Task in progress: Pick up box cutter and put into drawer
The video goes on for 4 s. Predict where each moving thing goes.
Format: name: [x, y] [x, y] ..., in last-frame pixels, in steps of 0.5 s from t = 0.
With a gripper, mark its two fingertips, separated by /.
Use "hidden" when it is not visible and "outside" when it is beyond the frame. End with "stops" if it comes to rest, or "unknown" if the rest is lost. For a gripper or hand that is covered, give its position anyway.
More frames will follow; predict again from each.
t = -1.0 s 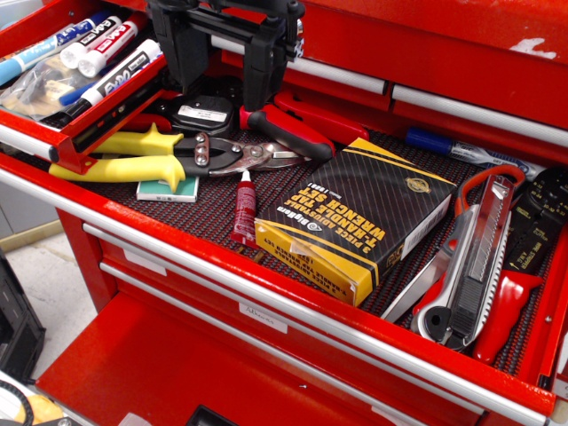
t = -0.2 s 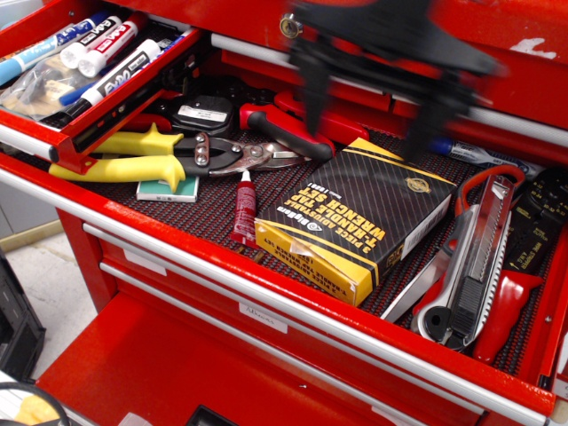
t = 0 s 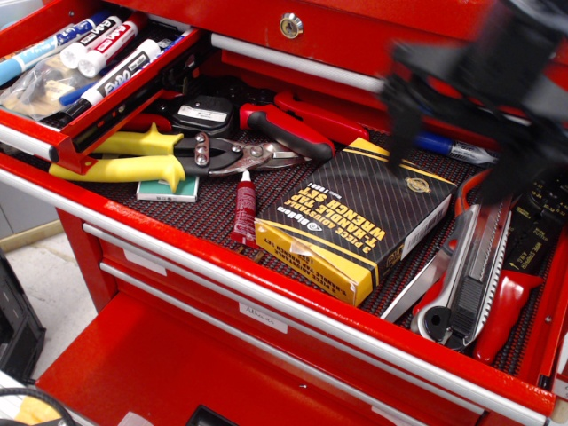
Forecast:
silver and black box cutter: [470, 265] [470, 265] [470, 265] [469, 266] [467, 267] [473, 258] [383, 155] [192, 69] [68, 13]
black robot gripper: [394, 172]/[487, 206] [477, 240]/[562, 273] [449, 254]/[532, 287] [440, 278]/[517, 307] [432, 283]/[497, 307] [438, 271]/[503, 297] [343, 162]/[411, 185] [166, 76]/[227, 97] [48, 20]/[102, 37]

